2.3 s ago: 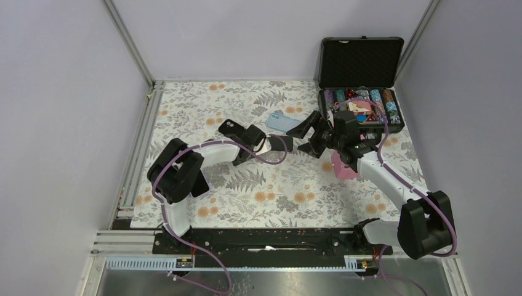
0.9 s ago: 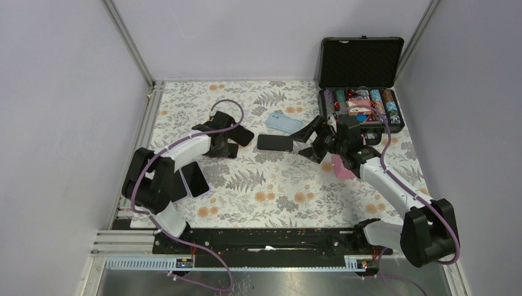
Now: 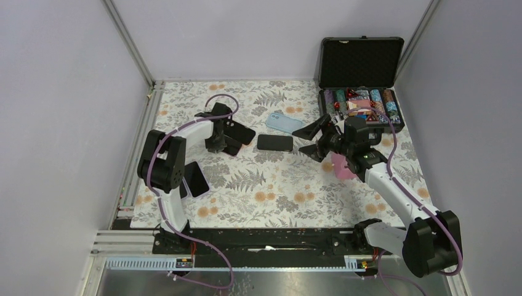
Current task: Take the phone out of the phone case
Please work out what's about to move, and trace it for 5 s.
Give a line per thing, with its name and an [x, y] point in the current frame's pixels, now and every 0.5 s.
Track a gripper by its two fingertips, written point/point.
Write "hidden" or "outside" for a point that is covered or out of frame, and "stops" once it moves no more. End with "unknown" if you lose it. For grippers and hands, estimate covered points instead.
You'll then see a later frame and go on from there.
phone in lavender case: [195, 179] [195, 179] [195, 179] [195, 179] [196, 178] [206, 170] [218, 157] [224, 147] [229, 136] [236, 125] [244, 112]
robot's left gripper: [213, 151]/[216, 151] [177, 150]/[200, 140] [179, 182]/[201, 170] [187, 188]/[206, 177] [187, 185]/[205, 173] [191, 183]/[205, 173] [218, 157]/[226, 143] [225, 145]/[230, 130] [223, 145]/[231, 126] [222, 123]/[233, 111] [233, 115]/[238, 105]
robot's right gripper: [293, 133]/[300, 148] [292, 135]/[301, 148] [289, 137]/[300, 150] [288, 137]/[297, 151] [288, 137]/[297, 151] [286, 139]/[297, 149] [242, 156]/[258, 152] [233, 149]/[248, 146] [231, 142]/[233, 142] [251, 129]/[252, 130] [252, 116]/[252, 117]

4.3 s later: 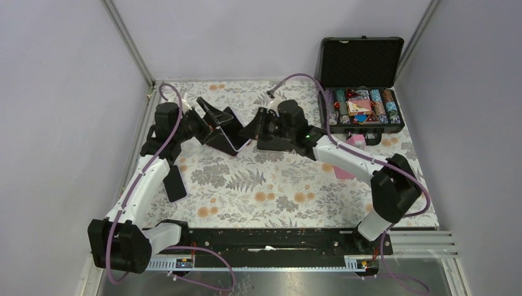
phone in lavender case: [233, 129] [241, 116] [243, 114] [242, 115] [239, 105] [237, 99] [235, 98] [234, 99] [236, 87] [241, 88] [244, 93]
robot's left gripper: [221, 130]/[232, 116] [229, 117]/[237, 106] [236, 110]/[236, 107] [235, 109]/[235, 108] [230, 95]/[229, 93] [227, 91]/[227, 89] [227, 91]/[226, 90] [228, 96]/[227, 94] [232, 84]/[230, 82] [237, 84]/[235, 82] [238, 88]/[237, 86]
robot's right gripper: [240, 133]/[241, 133] [254, 119]/[255, 120] [250, 121]/[250, 122] [249, 117]/[252, 128] [258, 112]/[257, 116] [258, 100]/[256, 104] [257, 102]/[256, 103] [254, 99]/[253, 100] [256, 85]/[255, 86] [256, 92]/[253, 98] [250, 99]/[250, 105]

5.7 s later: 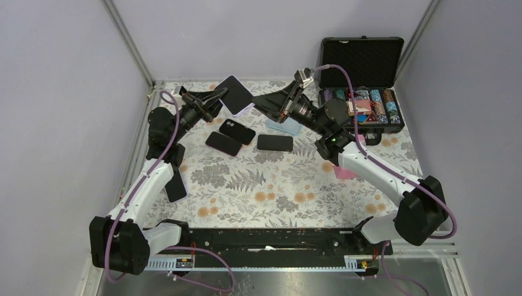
phone in lavender case: [235, 96] [229, 92] [225, 91] [228, 92] [232, 99] [233, 106] [231, 110] [227, 110] [222, 104] [220, 100] [225, 103]
robot's left gripper: [229, 91]/[227, 88] [224, 85]/[222, 83] [223, 85]/[221, 83] [230, 85]/[227, 82] [230, 91]/[229, 89] [231, 100]/[230, 97] [228, 100]/[227, 98] [225, 104]/[224, 102] [221, 97]/[219, 95] [222, 93]/[220, 90] [221, 91]/[219, 88]
robot's right gripper: [252, 98]/[251, 100] [242, 99]/[242, 99] [239, 98]/[239, 98] [240, 96]/[240, 96] [237, 103]/[237, 110] [236, 106]/[238, 112] [237, 111]/[239, 114] [236, 110]/[238, 115] [235, 108]/[235, 108] [230, 102]/[230, 102] [232, 101]/[233, 103]

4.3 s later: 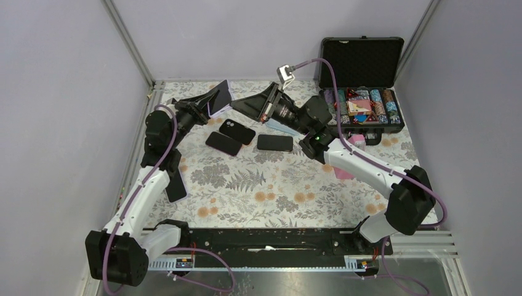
phone in lavender case: [219, 99] [223, 102] [225, 103] [224, 102] [223, 101] [222, 105] [221, 107] [220, 101] [219, 96] [224, 106] [231, 119]
robot's left gripper: [221, 93]/[219, 91] [222, 91]/[220, 88] [224, 95]/[222, 93] [222, 93]/[221, 91] [221, 90]/[219, 88] [220, 98]/[219, 96] [224, 101]/[223, 99] [225, 103]/[224, 101] [216, 80]/[216, 78] [219, 85]/[219, 83] [227, 101]/[230, 97]
robot's right gripper: [231, 102]/[231, 103] [230, 101]/[230, 101] [233, 102]/[236, 106] [232, 106]/[234, 110] [234, 109]/[234, 109] [232, 113]/[232, 114] [228, 120]/[228, 120] [229, 120]/[229, 121] [233, 111]/[237, 118] [223, 107]/[225, 110] [231, 125]/[231, 125]

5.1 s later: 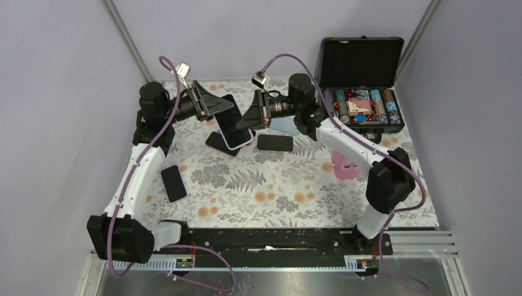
phone in lavender case: [232, 122] [240, 120] [237, 113] [232, 104] [230, 101] stops
robot's left gripper: [230, 106]/[232, 103] [233, 110]/[233, 109] [226, 100]/[226, 98] [222, 94]/[221, 93] [218, 95]/[218, 93] [216, 96]/[215, 94] [218, 95]/[216, 94] [218, 93]/[216, 91] [216, 92]/[214, 91] [217, 87]/[215, 85] [217, 86]/[214, 85]
robot's right gripper: [235, 128]/[235, 128] [243, 124]/[244, 128] [258, 108]/[258, 116] [255, 102]/[252, 110] [253, 98]/[249, 104] [251, 98]/[249, 100] [250, 93]/[249, 96] [251, 94]/[249, 96] [251, 93]/[249, 95] [250, 93]/[248, 95] [245, 102]/[247, 105]

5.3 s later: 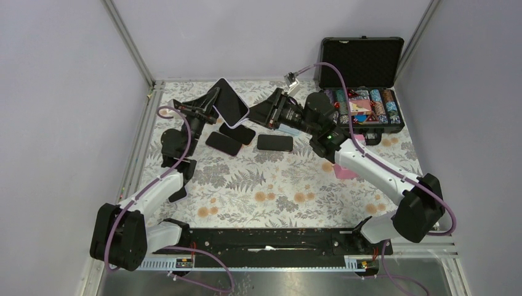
phone in lavender case: [229, 103] [231, 113] [240, 108] [240, 113] [242, 112] [241, 110] [236, 103] [232, 98] [231, 98] [230, 100] [230, 103]
robot's left gripper: [220, 88]/[218, 87] [228, 93]/[222, 83] [227, 105]/[227, 98] [226, 106]/[225, 103] [227, 103]/[226, 102] [226, 101]/[225, 99] [220, 96]/[220, 94] [215, 93]/[215, 91] [213, 91]/[213, 89] [213, 91]/[211, 89] [216, 102]/[215, 100]
robot's right gripper: [242, 113]/[244, 115] [248, 119]/[248, 120] [255, 117]/[255, 118] [257, 119]/[257, 120] [258, 120]/[259, 121] [264, 115]/[269, 115] [276, 103]/[279, 108] [251, 114]/[253, 118] [244, 108]/[245, 110] [243, 105]/[243, 106] [241, 110]/[242, 110]

